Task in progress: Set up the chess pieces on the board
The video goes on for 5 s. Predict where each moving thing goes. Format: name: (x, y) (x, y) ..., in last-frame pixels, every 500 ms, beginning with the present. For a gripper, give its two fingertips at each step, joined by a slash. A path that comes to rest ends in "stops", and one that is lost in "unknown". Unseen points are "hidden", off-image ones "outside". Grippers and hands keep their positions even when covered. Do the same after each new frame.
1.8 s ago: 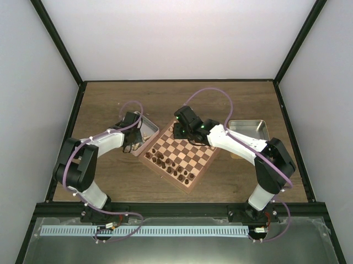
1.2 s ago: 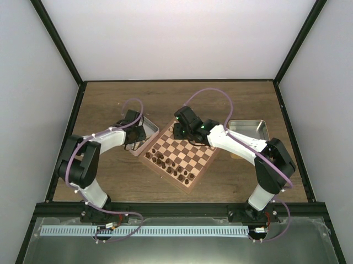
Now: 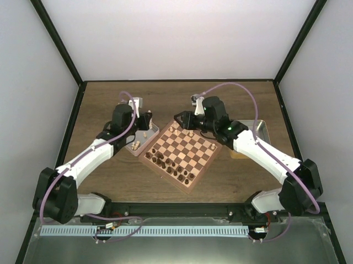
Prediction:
light wooden bishop: (151, 122) (167, 124) (171, 124) (169, 127) (169, 127) (163, 124) (155, 124) hidden hidden hidden hidden
left gripper: (152, 117)/(151, 120) (169, 118)/(168, 120) (174, 117)/(173, 120) (174, 119)/(173, 122) (172, 120)/(171, 122) (166, 117)/(165, 120) (154, 120)/(153, 123) (150, 130)/(148, 133) (153, 130)/(150, 133) (167, 122)/(165, 125) (170, 126)/(169, 128)
right gripper: (174, 116)/(177, 122) (178, 135)/(177, 138) (177, 127)/(171, 135) (172, 127)/(167, 135) (171, 128)/(165, 135) (171, 130)/(166, 135) (173, 131)/(170, 134) (177, 130)/(176, 133) (177, 132)/(176, 135) (172, 135)/(169, 138) (169, 132)/(164, 137)

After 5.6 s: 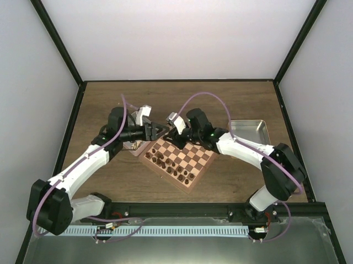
left gripper: (169, 128)/(168, 130) (170, 131)/(169, 133) (169, 131)/(169, 133) (168, 132)/(168, 134) (168, 132)/(168, 134) (168, 126)/(167, 129) (166, 112)/(165, 115) (164, 107)/(163, 111) (163, 108)/(162, 112) (157, 112)/(156, 117) (149, 115)/(148, 123)
right gripper: (167, 134)/(163, 138) (166, 133)/(163, 138) (166, 134)/(163, 139) (168, 136)/(164, 140) (167, 135)/(163, 139) (171, 132)/(167, 135) (175, 121)/(174, 123) (171, 115)/(170, 118) (169, 113)/(168, 116) (174, 121)/(174, 123) (180, 131)/(182, 133)

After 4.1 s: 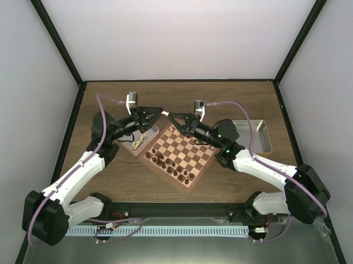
light wooden bishop: (165, 113) hidden hidden hidden hidden hidden hidden (196, 136) stops
left gripper: (163, 109)/(162, 113) (155, 113)/(154, 118) (147, 116)/(146, 124) (141, 119)/(140, 129) (141, 120)/(140, 129) (141, 120)/(140, 129) (141, 120)/(140, 129) (142, 121)/(141, 130) (144, 128)/(142, 135) (147, 132)/(143, 134) (147, 134)/(144, 135)
right gripper: (169, 113)/(168, 116) (175, 123)/(176, 126) (182, 133)/(184, 135) (189, 140)/(192, 142) (193, 135)/(196, 137) (194, 134)/(196, 136) (194, 135)/(197, 136) (193, 132)/(197, 134) (193, 128)/(197, 131) (196, 131)/(198, 135) (196, 131)/(199, 135)

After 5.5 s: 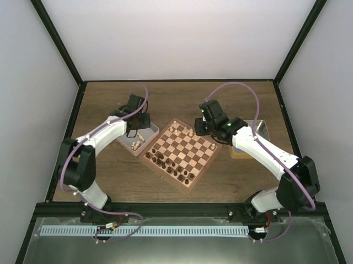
tall light wooden chess piece: (141, 137) (141, 137) hidden hidden hidden hidden (141, 137) hidden hidden hidden (154, 114)
left gripper: (146, 125)/(143, 127) (168, 129)/(165, 130) (184, 135)/(181, 136) (184, 135)/(181, 136) (185, 134)/(181, 136) (181, 131)/(177, 132) (153, 132)/(149, 134) (145, 135)/(141, 138) (144, 136)/(140, 138) (145, 132)/(143, 134) (156, 113)/(155, 117)
right gripper: (196, 129)/(199, 134) (204, 131)/(207, 135) (212, 134)/(215, 138) (212, 134)/(215, 138) (212, 135)/(215, 139) (212, 134)/(215, 139) (211, 134)/(213, 139) (210, 134)/(213, 139) (210, 134)/(212, 139) (206, 132)/(209, 136) (189, 116)/(191, 123)

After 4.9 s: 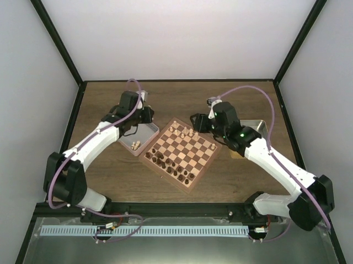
tall light wooden chess piece: (151, 113) (171, 119) (177, 125) (177, 126) (178, 124) (185, 119) (181, 115) (177, 113) (176, 111) (177, 108) (190, 113)
light wooden pawn: (138, 143) (138, 143) (138, 143) (138, 143) (138, 143) (138, 143) (138, 143) (138, 143) (138, 143) (138, 143) (156, 120)
left gripper: (153, 112)/(152, 116) (171, 121)/(171, 123) (176, 128)/(176, 130) (177, 128)/(176, 130) (178, 127)/(177, 129) (178, 125)/(177, 128) (176, 122)/(175, 124) (171, 111)/(171, 114) (171, 110)/(170, 114) (172, 111)/(170, 114) (167, 109)/(166, 112)
right gripper: (191, 117)/(192, 124) (177, 112)/(180, 117) (174, 114)/(177, 118) (176, 118)/(178, 121) (178, 117)/(180, 120) (186, 112)/(187, 115) (185, 107)/(186, 111) (182, 104)/(183, 108) (181, 102)/(182, 105) (181, 101)/(182, 105) (193, 108)/(193, 111)

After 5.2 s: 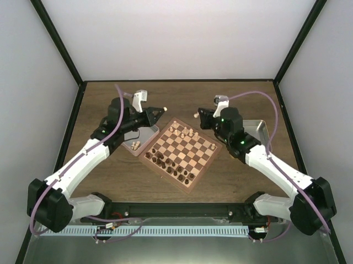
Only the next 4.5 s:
light wooden pawn: (165, 109) (153, 121) (150, 124) (149, 124) (150, 124) (150, 124) (160, 128) (170, 129) (171, 131) (171, 131)
left gripper: (164, 108)/(164, 111) (154, 120)/(153, 123) (151, 123)/(150, 126) (150, 123)/(149, 125) (150, 123)/(149, 125) (151, 123)/(149, 125) (160, 127)/(159, 130) (169, 128)/(168, 130) (171, 130)/(170, 133) (171, 131)/(170, 134)
right gripper: (199, 111)/(199, 115) (201, 138)/(202, 141) (200, 141)/(202, 144) (199, 142)/(201, 145) (199, 142)/(201, 145) (200, 141)/(202, 146) (192, 125)/(194, 131) (179, 127)/(179, 131) (175, 129)/(174, 132) (172, 129)/(172, 133)

